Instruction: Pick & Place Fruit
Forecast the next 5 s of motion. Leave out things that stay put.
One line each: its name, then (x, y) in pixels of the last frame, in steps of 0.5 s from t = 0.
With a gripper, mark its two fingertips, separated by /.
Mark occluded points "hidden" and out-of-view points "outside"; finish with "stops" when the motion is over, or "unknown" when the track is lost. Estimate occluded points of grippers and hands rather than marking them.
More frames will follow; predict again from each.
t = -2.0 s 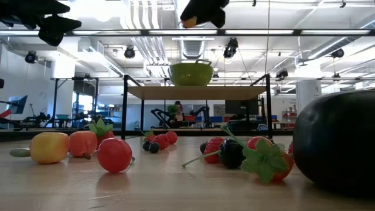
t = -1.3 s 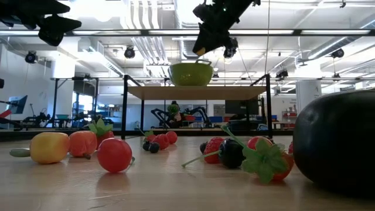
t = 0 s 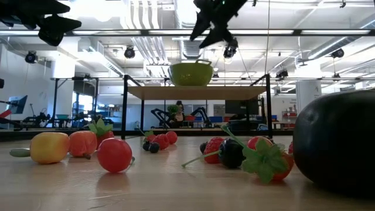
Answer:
red strawberry: hidden hidden hidden hidden hidden hidden hidden hidden hidden (265, 100) (229, 73)
robot's right gripper: (191, 40)/(199, 48) (204, 18)/(209, 28) (251, 35)/(254, 46) (300, 53)/(291, 61) (342, 75)/(313, 78) (328, 103)/(303, 103) (332, 138)/(311, 135) (330, 144)/(325, 143) (317, 134)/(317, 134) (267, 102)/(267, 102) (215, 61)/(215, 61)

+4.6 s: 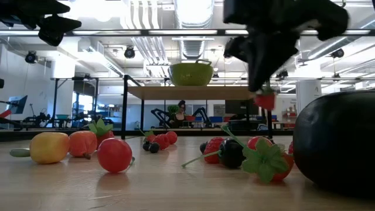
red strawberry: (265, 100) (216, 63) (200, 54) (192, 49) (194, 56) (198, 64) (199, 64) hidden hidden hidden hidden
robot's right gripper: (252, 91)/(252, 91) (204, 53)/(204, 53) (190, 46)/(190, 46) (186, 42)/(186, 42) (191, 55)/(191, 55) (194, 58)/(194, 58) (194, 59)/(196, 59) (190, 35)/(195, 39) (226, 32)/(230, 36) (256, 41)/(256, 45) (283, 52)/(277, 56)

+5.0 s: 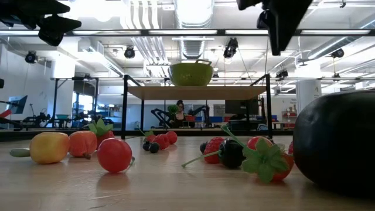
red strawberry: hidden hidden hidden hidden hidden hidden hidden (271, 84) (213, 52) (195, 45) (192, 44)
robot's right gripper: (281, 51)/(276, 55) (311, 78)/(302, 78) (330, 116)/(317, 112) (333, 141)/(323, 137) (332, 140)/(331, 140) (330, 140)/(330, 140) (300, 129)/(300, 129) (249, 77)/(249, 77) (200, 43)/(200, 43) (186, 37)/(186, 37) (182, 29)/(182, 29)

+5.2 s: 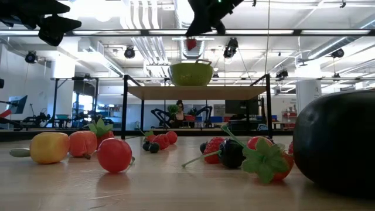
red strawberry: (191, 44) (194, 51) (196, 57) (197, 58) hidden hidden hidden hidden hidden hidden hidden
robot's right gripper: (187, 36)/(187, 36) (190, 45)/(190, 45) (192, 50)/(192, 50) (192, 51)/(192, 51) (193, 50)/(196, 50) (208, 50)/(211, 51) (223, 30)/(224, 32) (271, 17)/(271, 19) (303, 9)/(293, 18) (332, 43)/(304, 55) outside/(345, 95)

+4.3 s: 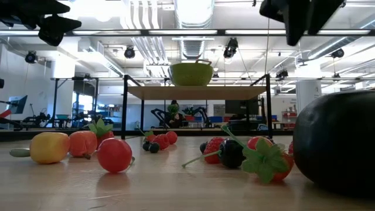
small yellow-red apple: hidden hidden hidden hidden hidden hidden hidden (268, 22) (222, 28) (189, 37) (199, 53)
robot's right gripper: (312, 34)/(293, 44) outside/(334, 78) outside/(345, 118) outside/(359, 152) outside/(363, 158) outside outside/(362, 126) (254, 12)/(240, 22) (178, 16)/(176, 20) (185, 41)/(187, 43) (195, 57)/(197, 58)

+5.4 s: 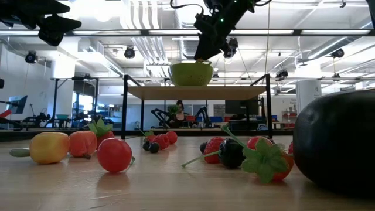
robot's right gripper: (195, 60)/(200, 62) (196, 45)/(203, 50) (217, 25)/(220, 33) (262, 25)/(260, 33) (315, 19)/(306, 30) (361, 45)/(334, 57) outside/(361, 102) outside outside outside outside

